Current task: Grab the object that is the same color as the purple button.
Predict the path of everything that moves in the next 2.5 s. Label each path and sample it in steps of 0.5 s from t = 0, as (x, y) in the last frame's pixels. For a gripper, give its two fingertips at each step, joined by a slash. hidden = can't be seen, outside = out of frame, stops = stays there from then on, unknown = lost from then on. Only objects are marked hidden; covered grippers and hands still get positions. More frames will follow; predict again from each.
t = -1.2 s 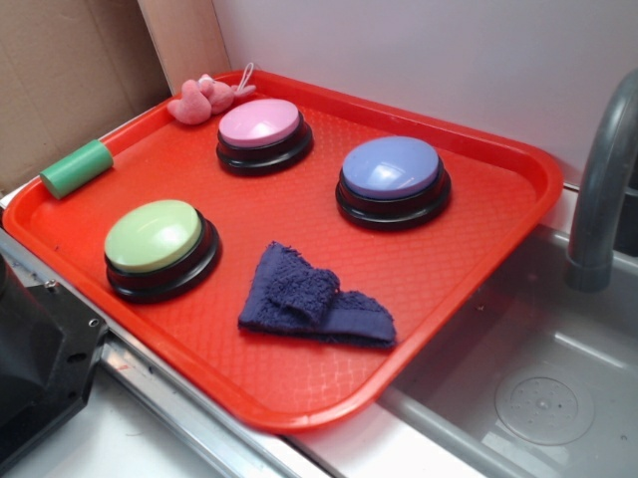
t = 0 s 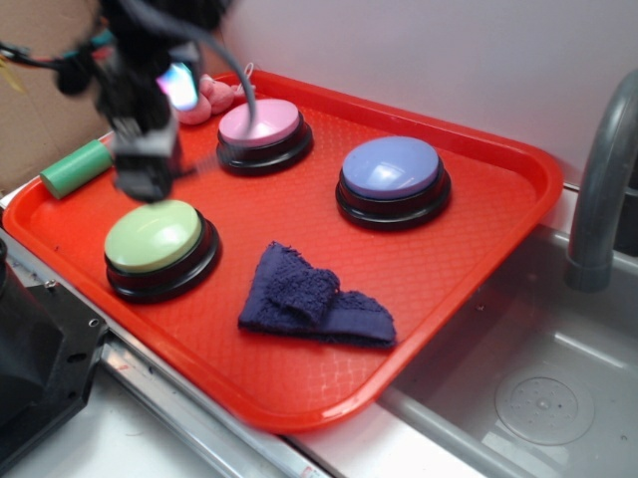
dark purple cloth: (308, 302) (315, 300) (323, 297) (311, 277) (220, 181) (130, 85)
robot's right gripper: (201, 121)/(177, 191) (286, 207)/(244, 277) (342, 306)/(295, 368) (346, 319)/(319, 366) (257, 262)/(248, 304) (141, 91)/(156, 128)

